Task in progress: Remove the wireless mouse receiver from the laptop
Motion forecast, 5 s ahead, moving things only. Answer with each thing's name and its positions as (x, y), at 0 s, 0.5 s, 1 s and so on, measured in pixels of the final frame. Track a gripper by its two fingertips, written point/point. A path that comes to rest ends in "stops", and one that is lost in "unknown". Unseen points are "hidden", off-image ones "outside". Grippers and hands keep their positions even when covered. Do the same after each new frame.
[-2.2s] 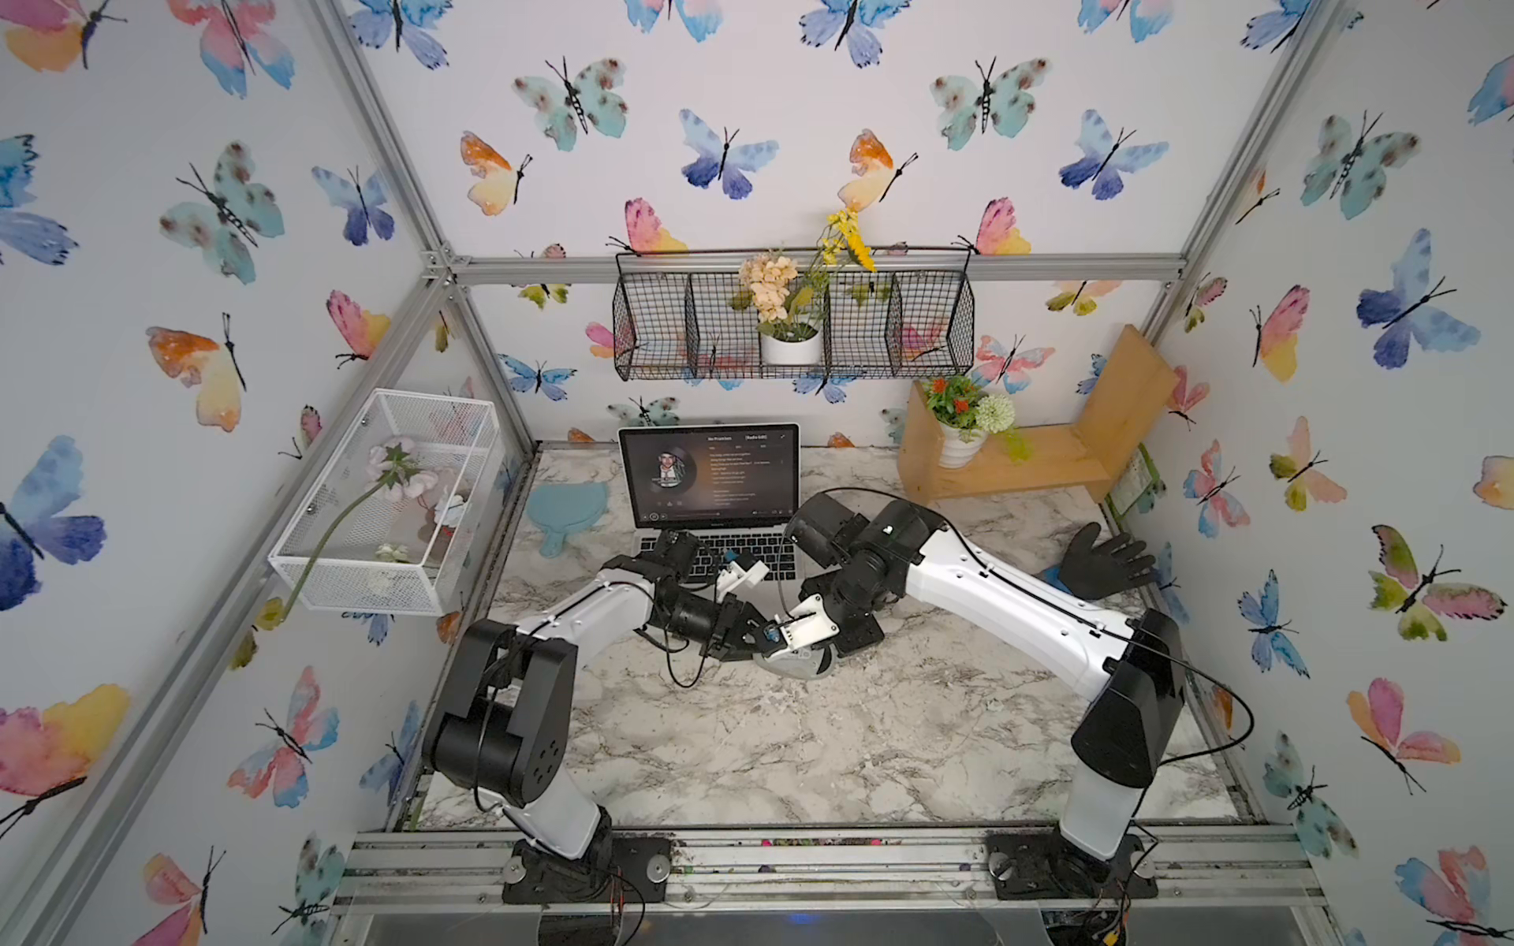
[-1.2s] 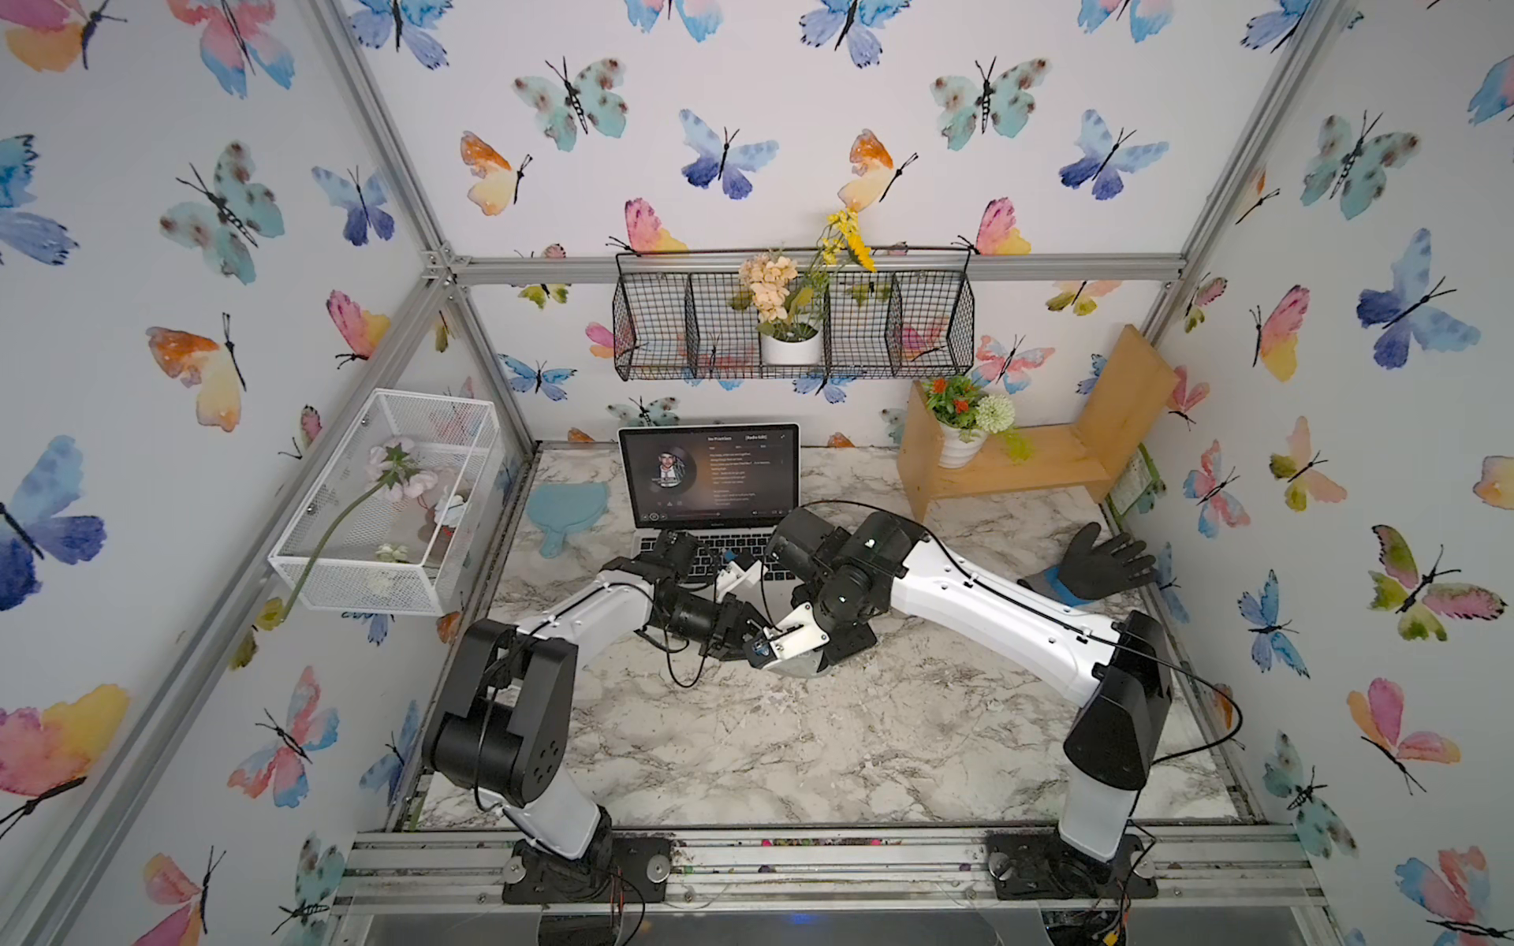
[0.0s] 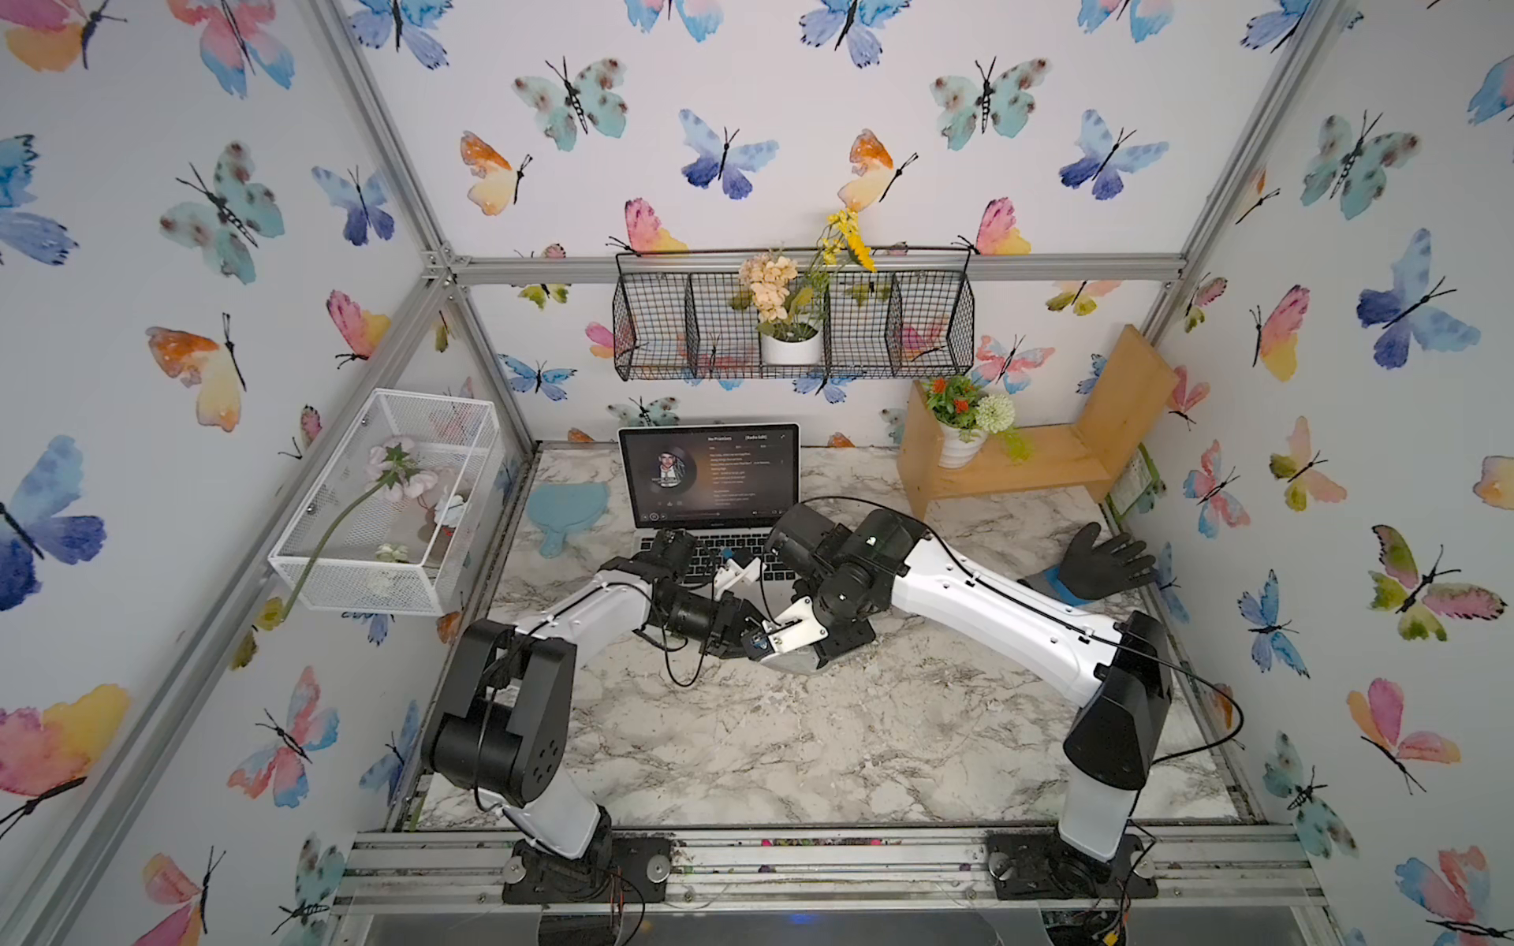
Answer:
grey wireless mouse: (790, 650) (796, 625) (802, 599) (800, 581) (792, 568) (791, 565) (798, 560) stops
robot's left gripper: (780, 647)/(785, 641) (782, 644)/(786, 639) (781, 594)/(786, 596) (782, 568)/(788, 576) (780, 564)/(789, 576) (779, 560)/(788, 573) (778, 556)/(788, 567) stops
robot's right gripper: (825, 646)/(812, 618) (842, 588)/(839, 534) (890, 535)/(916, 542) (854, 551)/(862, 568) (818, 555)/(818, 592) (805, 550)/(803, 588) (796, 531)/(806, 547) (833, 541)/(843, 529) (837, 548)/(843, 533) (827, 564)/(834, 549) (824, 554)/(828, 548)

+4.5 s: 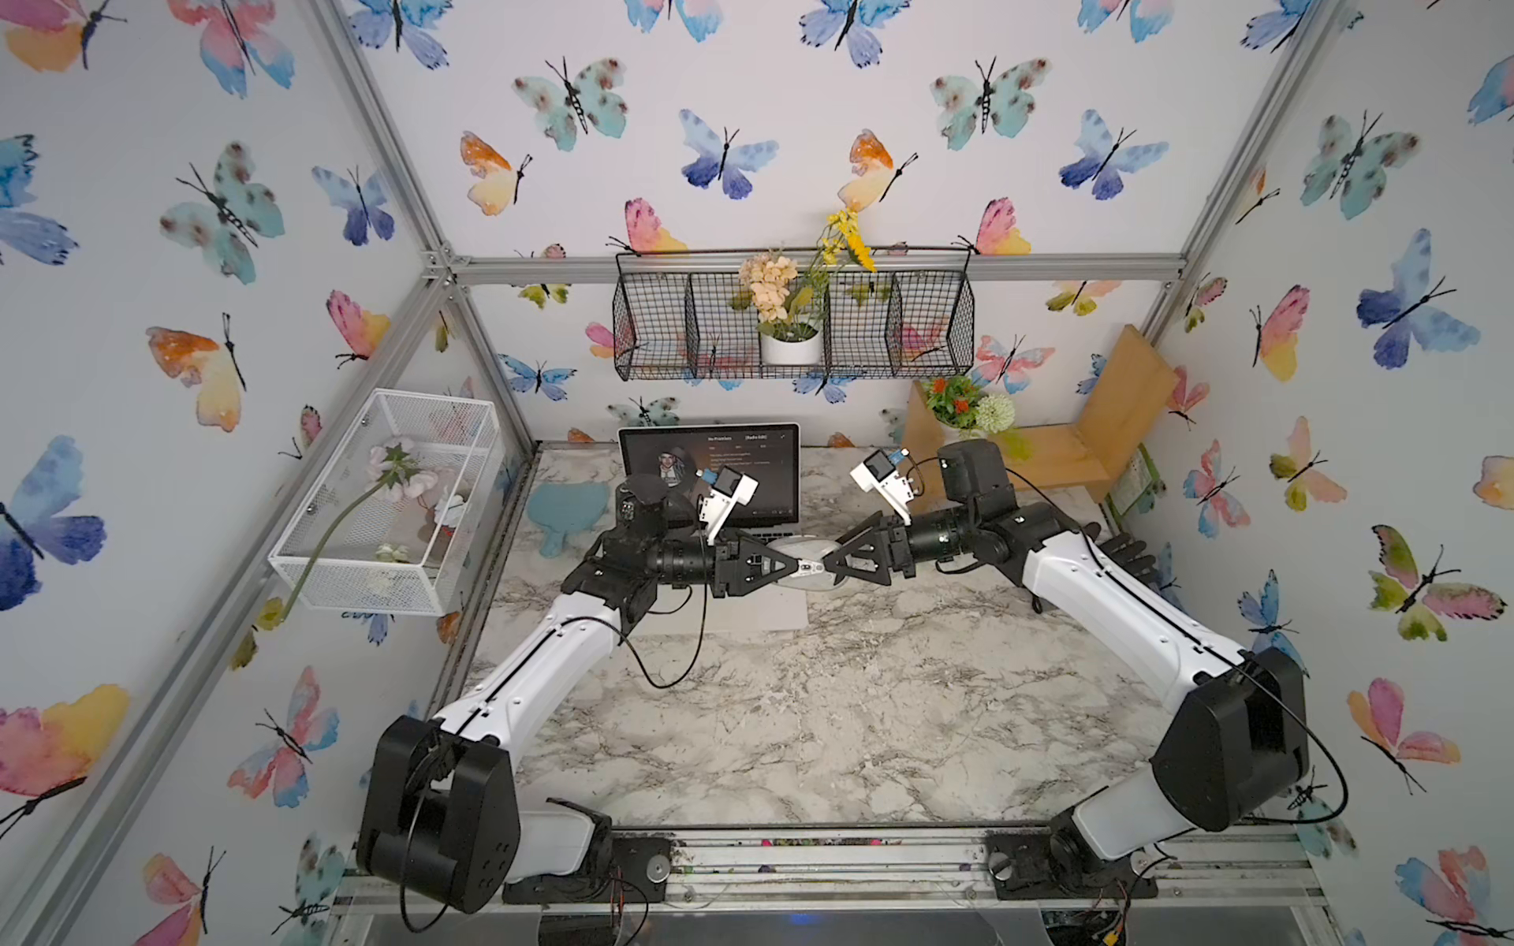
grey wireless mouse: (804, 563) (804, 559) (799, 560) (792, 562) (790, 558) (788, 558) (797, 542) (821, 511) hidden hidden hidden
robot's left gripper: (790, 557)/(794, 563) (787, 554)/(792, 559) (785, 558)/(790, 567) (779, 555)/(787, 568) (777, 554)/(786, 569) (776, 553)/(785, 568) (762, 542)/(789, 584) (642, 545)/(700, 546) (546, 627)/(606, 597) (549, 619)/(611, 595) (563, 601)/(624, 590)
robot's right gripper: (826, 564)/(834, 549) (824, 554)/(828, 548) (848, 522)/(857, 524) (826, 546)/(824, 574) (798, 543)/(796, 573) (795, 539)/(793, 566) (793, 538)/(791, 565) (836, 494)/(861, 499) (856, 591)/(892, 573) (854, 588)/(896, 574) (940, 549)/(1002, 552)

